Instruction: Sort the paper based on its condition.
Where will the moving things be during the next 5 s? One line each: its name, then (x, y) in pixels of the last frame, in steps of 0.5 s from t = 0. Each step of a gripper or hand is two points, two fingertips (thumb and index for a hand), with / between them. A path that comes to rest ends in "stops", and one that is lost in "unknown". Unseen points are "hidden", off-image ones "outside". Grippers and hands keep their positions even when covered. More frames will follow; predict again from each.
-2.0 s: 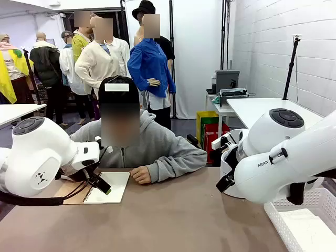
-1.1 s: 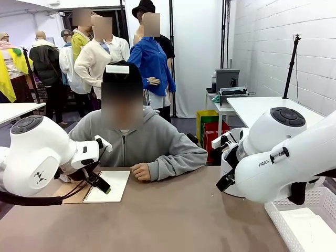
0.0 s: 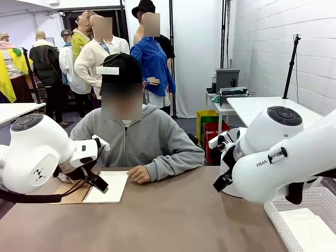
hand on the left: (83, 179)/(80, 184) (104, 179)/(104, 183) (108, 177)/(110, 182) (101, 180)/(103, 183) (104, 180)/(107, 182) (105, 179)/(107, 182) (107, 178)/(109, 182) (109, 178)/(111, 181) (108, 177)/(110, 181) stops
hand on the right: (128, 172)/(130, 177) (113, 169)/(111, 175) stops
robot's left gripper: (108, 193)/(92, 182) (113, 191)/(94, 184) (107, 166)/(89, 160) (80, 143)/(64, 136) (59, 121)/(43, 113) (58, 118)/(41, 109) (58, 118)/(41, 110) (58, 118)/(41, 110) (56, 115)/(38, 108) stops
robot's right gripper: (235, 178)/(217, 190) (224, 178)/(204, 189) (207, 159)/(186, 170) (202, 129)/(181, 138) (206, 106)/(185, 113) (206, 102)/(185, 111) (206, 102)/(185, 111) (206, 103)/(185, 112) (205, 106)/(183, 113) (202, 101)/(179, 108) (203, 94)/(180, 102)

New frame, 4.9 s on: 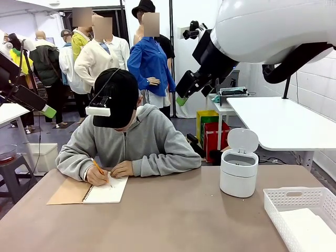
white sheet of notebook paper: (107, 187) (107, 187) (107, 187) (107, 186) (106, 182) (106, 182) (108, 178) (110, 172) (120, 172) (114, 169) (101, 164)
orange pencil: (101, 172) (95, 174) (73, 179) (78, 184) (80, 185) (81, 186) (81, 186) (79, 187) (80, 186) (80, 177) (80, 168)
hand on the left: (106, 177)/(108, 181) (101, 179)/(102, 183) (81, 186)/(75, 194) (84, 189)/(81, 199) (85, 189)/(82, 199) (86, 190)/(82, 200) (86, 190)/(82, 200) (85, 191)/(80, 200) (85, 191)/(80, 200) (86, 178)/(84, 186) (85, 163)/(91, 171)
hand on the right: (113, 170)/(111, 175) (113, 171)/(111, 177) (110, 177)/(109, 184) (106, 185)/(104, 194) (110, 184)/(112, 186) (118, 177)/(118, 181) (119, 176)/(119, 179) (124, 172)/(120, 176) (130, 174)/(127, 177) (125, 170)/(123, 175) (118, 157)/(113, 168)

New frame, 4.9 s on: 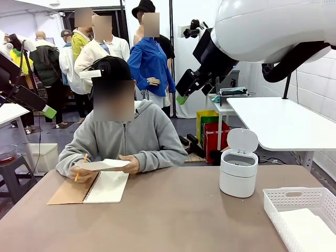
white sheet of notebook paper: (102, 165) (98, 159) (134, 151) (159, 164) (139, 173) (119, 181) (118, 174) (119, 165) (134, 170) (163, 181) (192, 192)
orange pencil: (81, 168) (77, 166) (77, 166) (78, 167) (87, 167) (96, 166) (110, 162) (110, 163) (99, 165) (90, 165) (81, 165)
hand on the left: (86, 163)/(91, 172) (84, 162)/(92, 168) (87, 165)/(84, 169) (87, 165)/(87, 170) (97, 161)/(93, 170) (106, 158)/(100, 169) (118, 157)/(114, 168) (120, 157)/(120, 168) (111, 159)/(110, 169) (99, 160)/(96, 172) (86, 162)/(81, 174)
hand on the right: (119, 156)/(113, 169) (117, 160)/(109, 168) (149, 157)/(141, 163) (159, 166)/(153, 172) (146, 166)/(144, 171) (134, 166)/(135, 170) (124, 162)/(124, 167) (118, 159)/(112, 158) (131, 166)/(127, 164) (154, 178)/(160, 183) (178, 191)/(193, 201)

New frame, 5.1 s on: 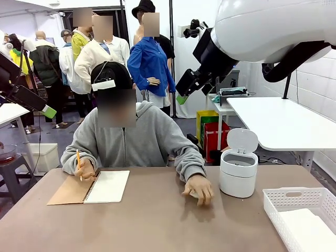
orange pencil: (79, 165) (85, 168) (91, 170) (96, 174) (100, 177) stops
hand on the left: (84, 163)/(78, 174) (90, 168)/(87, 177) (96, 172)/(96, 180) (101, 178)/(104, 183) (104, 181)/(107, 185) stops
hand on the right: (183, 194)/(200, 205) (159, 184)/(169, 193) (135, 174)/(139, 181) (121, 169)/(121, 174) stops
robot's right gripper: (203, 94)/(179, 101) (203, 94)/(179, 101) (203, 95)/(180, 102) (209, 114)/(186, 119) (212, 132)/(191, 137) (209, 156)/(190, 162) (208, 160)/(189, 166) (208, 173)/(189, 179) (208, 189)/(189, 195) (208, 197)/(189, 204) (207, 197)/(188, 204)

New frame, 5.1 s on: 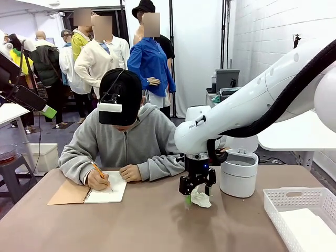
white sheet of notebook paper: (200, 197) (200, 193) (200, 188) (201, 179) (208, 154) (232, 145) (237, 144) (238, 145) (237, 146) (235, 147) (235, 151)
robot's right gripper: (207, 197)/(188, 204) (204, 199)/(191, 204) (198, 197)/(194, 199) (194, 182)/(193, 182) (202, 154)/(202, 155) (226, 145)/(226, 146) (233, 143)/(232, 144) (233, 146)/(233, 146) (234, 146)/(230, 148) (238, 146)/(224, 152) (237, 152)/(219, 161)

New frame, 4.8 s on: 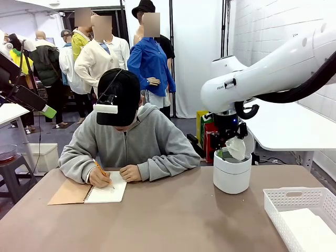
white sheet of notebook paper: (236, 148) (233, 156) hidden hidden hidden hidden hidden hidden hidden hidden hidden
robot's right gripper: (239, 148)/(221, 156) (233, 157)/(217, 167) (234, 164)/(219, 176) (230, 160)/(215, 173) (222, 157)/(208, 169) (218, 151)/(202, 162) (217, 152)/(201, 162) (211, 153)/(196, 163) (185, 140)/(172, 152) (167, 121)/(152, 134) (173, 103)/(155, 111)

